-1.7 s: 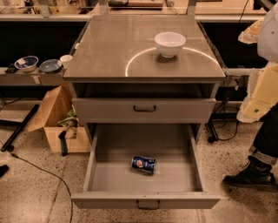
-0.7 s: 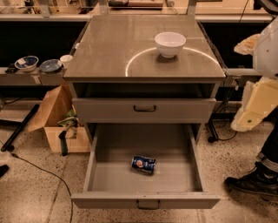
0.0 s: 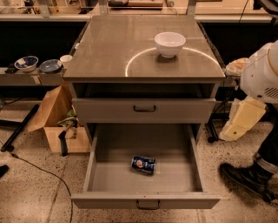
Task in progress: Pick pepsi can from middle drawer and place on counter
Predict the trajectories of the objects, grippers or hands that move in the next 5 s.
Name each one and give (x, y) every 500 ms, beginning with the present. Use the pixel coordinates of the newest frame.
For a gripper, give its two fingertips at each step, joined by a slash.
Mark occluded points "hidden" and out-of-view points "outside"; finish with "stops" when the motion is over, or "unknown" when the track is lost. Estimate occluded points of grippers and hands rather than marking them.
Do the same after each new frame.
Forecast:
robot gripper: (222, 138)/(226, 69) (214, 143)/(220, 79) (206, 149)/(212, 91) (200, 153)/(206, 99) (195, 156)/(201, 103) (185, 159)/(193, 110) (177, 162)/(185, 117) (171, 165)/(179, 122) (168, 167)/(175, 127) (166, 169)/(174, 131) (164, 171)/(172, 134)

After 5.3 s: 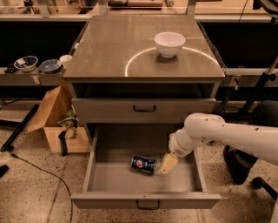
robot gripper: (161, 173)/(170, 136) (158, 175)/(166, 141) (152, 175)/(162, 143) (145, 175)/(153, 143) (143, 175)/(151, 144) (144, 176)/(153, 146) (145, 178)/(153, 149) (145, 177)/(153, 150) (145, 174)/(152, 153) (145, 172)/(150, 156) (145, 173)/(151, 158)

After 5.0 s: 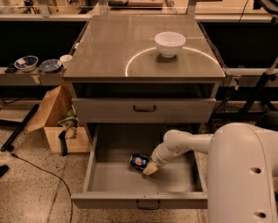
blue pepsi can: (142, 162) (142, 162) (141, 162) (141, 161) (141, 161) (140, 160) (136, 155) (134, 148) (135, 147) (138, 142) (142, 138)
robot gripper: (145, 173)/(151, 158) (145, 173)/(151, 158) (146, 173)/(151, 157) (146, 172)/(150, 156) (148, 172)/(151, 155) (147, 170)/(149, 153) (145, 166)/(146, 147) (143, 159)/(143, 140) (143, 158)/(144, 139) (148, 154)/(148, 134) (152, 150)/(152, 129)

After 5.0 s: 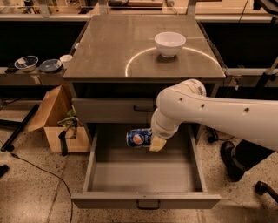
blue pepsi can: (142, 138) (140, 131) (138, 122) (140, 119) (144, 112) (148, 103) (152, 92) (152, 79) (150, 70) (148, 64) (148, 60)
robot gripper: (152, 150)/(152, 129) (151, 143)/(149, 121) (151, 134)/(147, 111) (153, 131)/(149, 108) (157, 124)/(153, 101) (162, 116)/(158, 91) (167, 105)/(162, 79) (166, 91)/(161, 64) (162, 83)/(158, 55) (160, 76)/(156, 50) (159, 71)/(156, 46)

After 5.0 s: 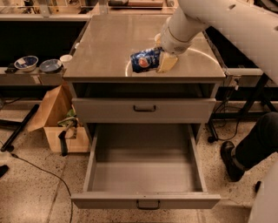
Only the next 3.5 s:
blue pepsi can: (148, 60) (143, 53) (139, 50) (137, 50) (134, 51) (132, 51) (131, 51) (132, 54)
robot gripper: (159, 71)/(156, 46) (156, 65)/(152, 40) (152, 61)/(147, 36) (150, 61)/(146, 37) (146, 61)/(142, 38) (144, 61)/(140, 38) (142, 61)/(138, 38) (143, 63)/(136, 35)

